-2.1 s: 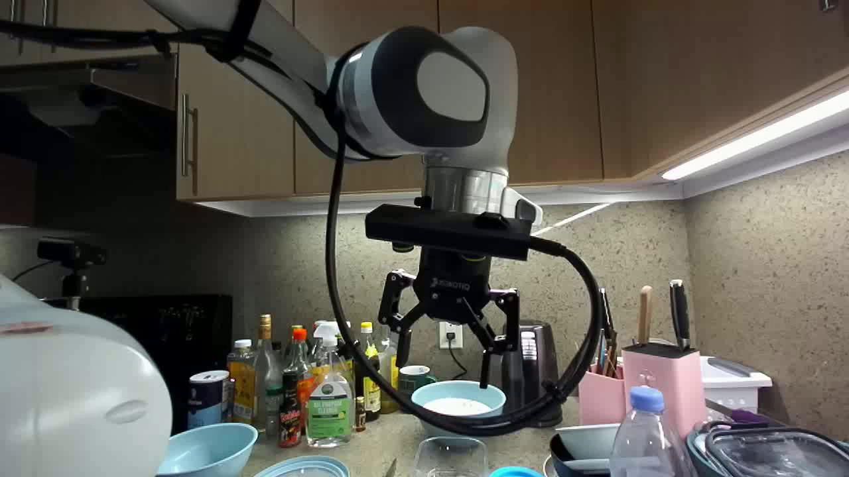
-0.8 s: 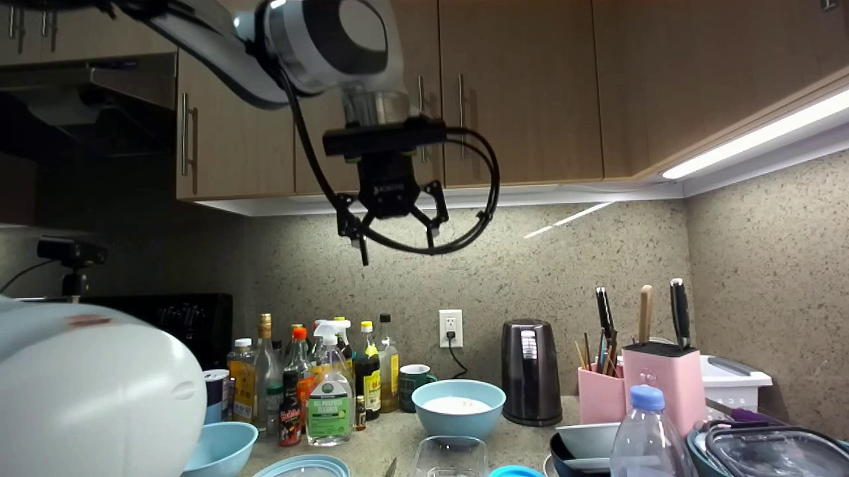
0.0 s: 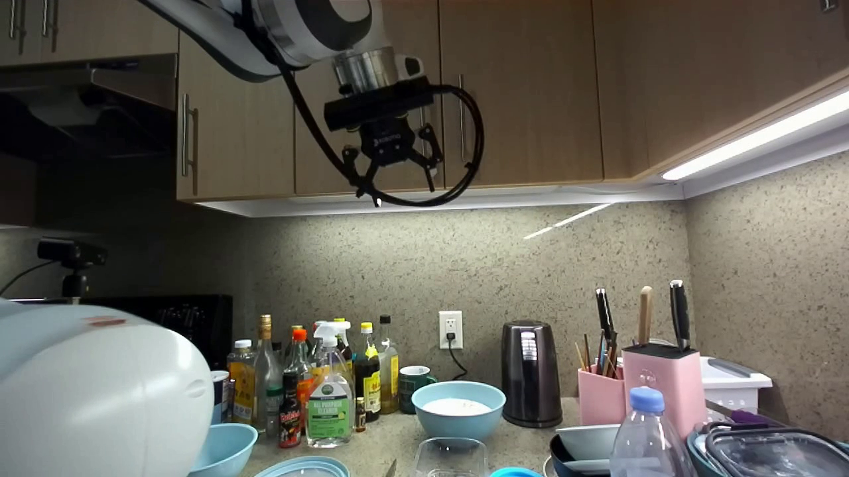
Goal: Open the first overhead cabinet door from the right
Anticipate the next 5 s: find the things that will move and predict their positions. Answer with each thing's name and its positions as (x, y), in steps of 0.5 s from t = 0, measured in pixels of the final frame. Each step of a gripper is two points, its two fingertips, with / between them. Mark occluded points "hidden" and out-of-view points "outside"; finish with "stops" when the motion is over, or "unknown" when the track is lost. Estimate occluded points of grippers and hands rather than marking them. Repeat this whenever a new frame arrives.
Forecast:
gripper: (430, 193)/(381, 206) (429, 156)/(385, 171) (436, 144)/(396, 151) (445, 131)/(407, 138) (465, 121)/(427, 127) (469, 121)/(431, 127) (473, 121)/(437, 125) (479, 121)/(444, 126) (491, 121)/(460, 125) (476, 126)/(461, 127) (468, 127)/(462, 127)

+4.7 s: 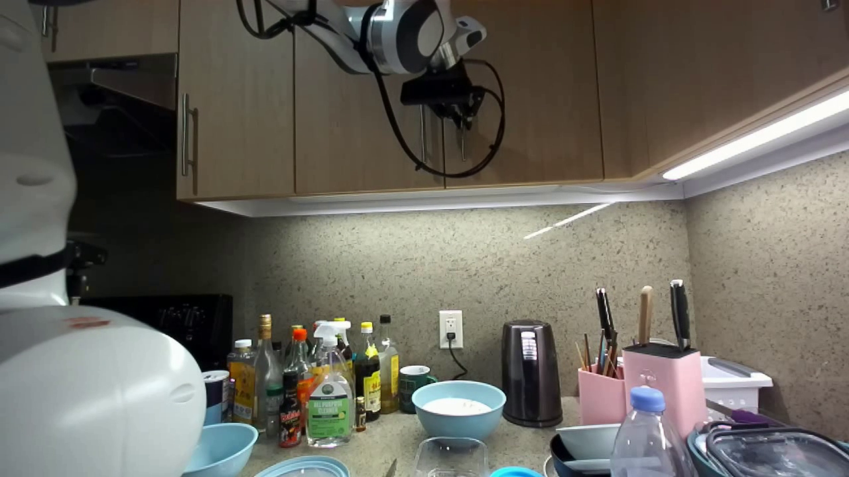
wooden cabinet door with metal handle: (519, 87) (519, 87) (522, 85) (525, 83) (527, 83) (529, 82) (533, 81) (539, 80) (544, 80) (549, 79) (553, 78)
gripper: (469, 127)/(461, 127) (469, 125)/(463, 126) (483, 108)/(477, 108) (486, 104)/(480, 104) (490, 102)/(484, 102) (497, 95)/(490, 96) (504, 89)/(497, 90) (510, 86)/(502, 87) (534, 71)/(526, 72) (542, 68)/(534, 69) (552, 64)/(542, 65)

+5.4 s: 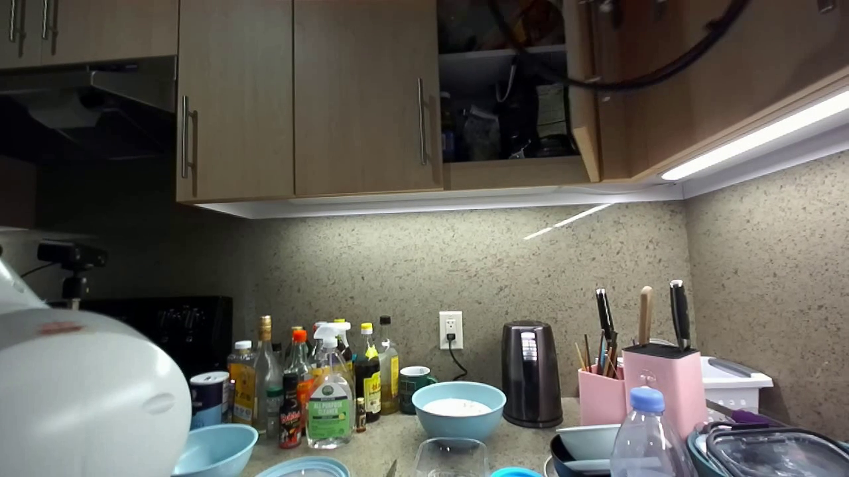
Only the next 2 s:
wooden cabinet door with metal handle: (581, 76) (603, 73) stops
gripper: (658, 17)/(622, 23) outside outside outside outside

